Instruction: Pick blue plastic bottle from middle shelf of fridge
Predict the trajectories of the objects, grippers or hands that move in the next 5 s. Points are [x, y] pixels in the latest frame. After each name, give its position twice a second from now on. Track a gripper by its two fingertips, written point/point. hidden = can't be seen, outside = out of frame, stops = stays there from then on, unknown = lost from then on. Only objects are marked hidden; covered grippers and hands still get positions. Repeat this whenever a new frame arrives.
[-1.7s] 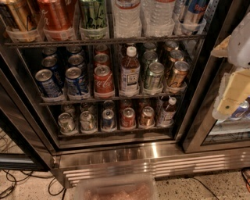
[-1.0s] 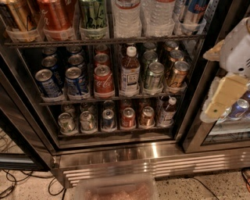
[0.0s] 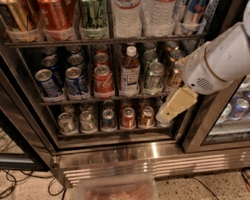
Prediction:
robot gripper: [159, 119]/[178, 63] [149, 114]/[172, 61] [144, 111]/[169, 58] [139, 106]/[165, 55] [130, 102]/[160, 53] [123, 99]/[156, 52] [118, 96]/[154, 51] [115, 93]/[152, 50] [116, 91]/[153, 50] [117, 89]/[155, 49] [114, 87]/[151, 49]

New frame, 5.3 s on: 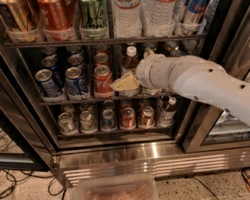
tea bottle with white cap: [130, 73] [129, 73] [129, 73] [129, 73] [127, 72] [126, 69] [125, 69] [126, 73] [128, 78] [131, 83] [133, 88]
second tea bottle with white cap: [127, 62] [127, 62] [126, 61] [125, 62] [127, 64] [128, 66] [129, 68] [130, 71] stops
robot gripper: [111, 86]/[147, 49] [113, 80]/[141, 52] [117, 75]/[136, 57] [117, 75]/[135, 58] [115, 73]/[132, 55] [113, 71]/[130, 51] [111, 71]/[128, 50] [112, 75]/[129, 53] [114, 80]/[132, 57] [118, 86]/[134, 62] [120, 93]/[135, 68]

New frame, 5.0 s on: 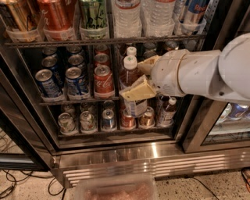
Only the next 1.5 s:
tea bottle with white cap: [133, 88] [132, 96] [131, 101] [131, 105]
robot gripper: [120, 93]/[135, 68] [119, 101]/[134, 75] [120, 107]/[133, 79] [121, 112]/[134, 82]

